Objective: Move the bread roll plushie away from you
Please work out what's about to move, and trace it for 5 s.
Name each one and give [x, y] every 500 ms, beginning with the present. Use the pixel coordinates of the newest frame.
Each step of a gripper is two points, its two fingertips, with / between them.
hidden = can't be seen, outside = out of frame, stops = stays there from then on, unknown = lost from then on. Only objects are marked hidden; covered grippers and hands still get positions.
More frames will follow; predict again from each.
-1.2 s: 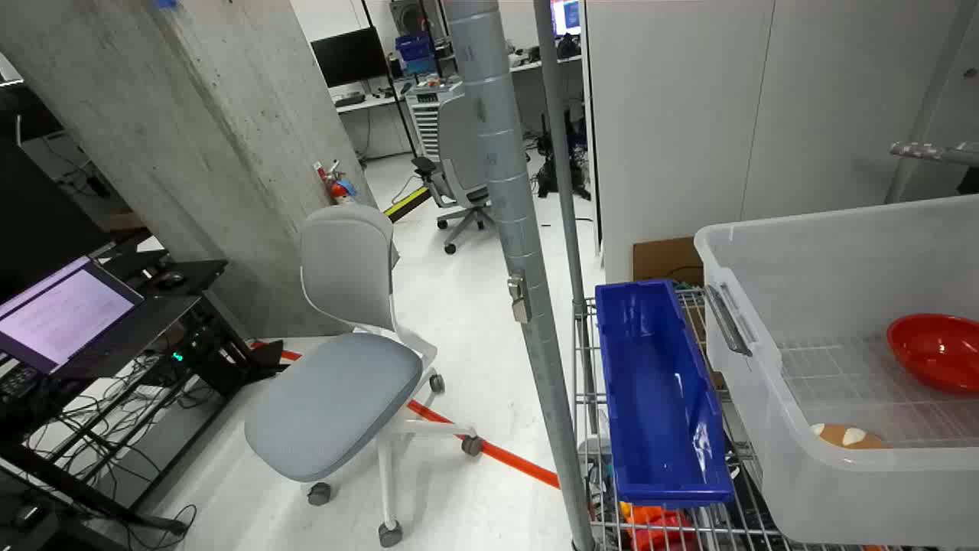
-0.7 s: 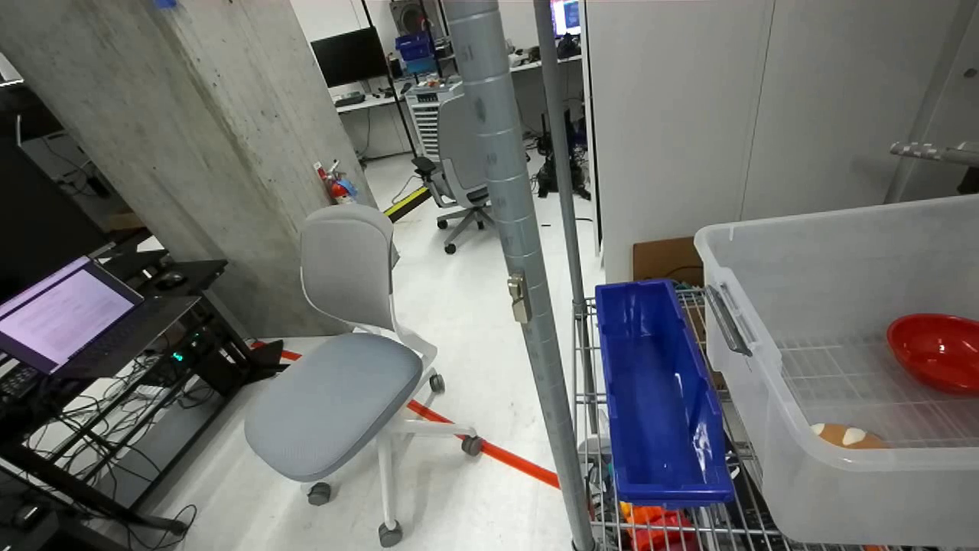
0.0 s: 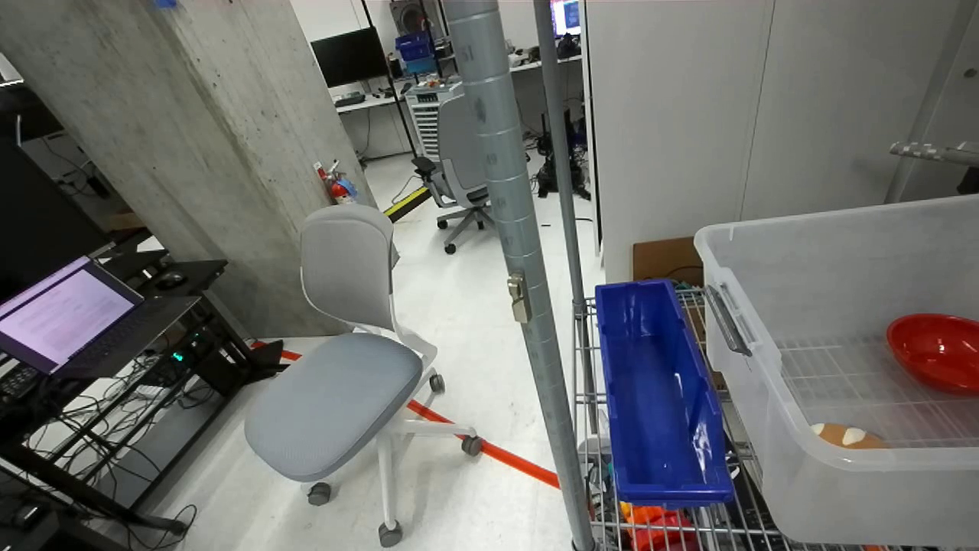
brown bread roll plushie: [846, 444] [846, 444] [846, 444] [846, 444] [846, 444] [846, 444] [846, 444] [846, 444] [845, 443] [843, 432] [834, 378]
gripper: outside outside outside outside/[955, 297] [975, 406]/[884, 385] [957, 450]/[870, 440] [908, 456]/[832, 454] [885, 430]/[815, 432] [848, 437]/[816, 437] [841, 434]/[835, 433] [838, 366]/[832, 365]

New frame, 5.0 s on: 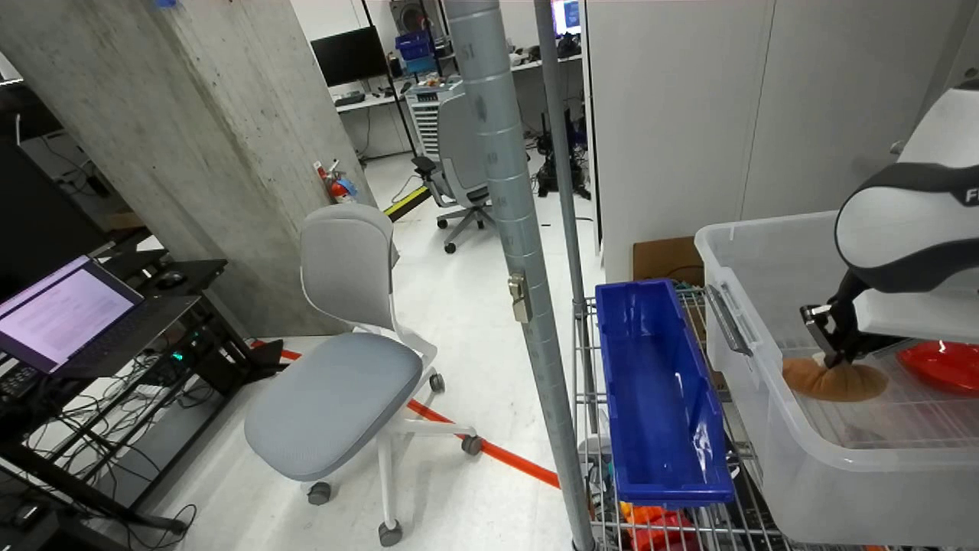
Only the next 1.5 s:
brown bread roll plushie: [834, 378] [834, 322] [824, 363] [823, 366]
gripper: [838, 366]/[832, 365] [843, 309]/[838, 308] [827, 358]/[823, 357] [836, 354]/[809, 350]

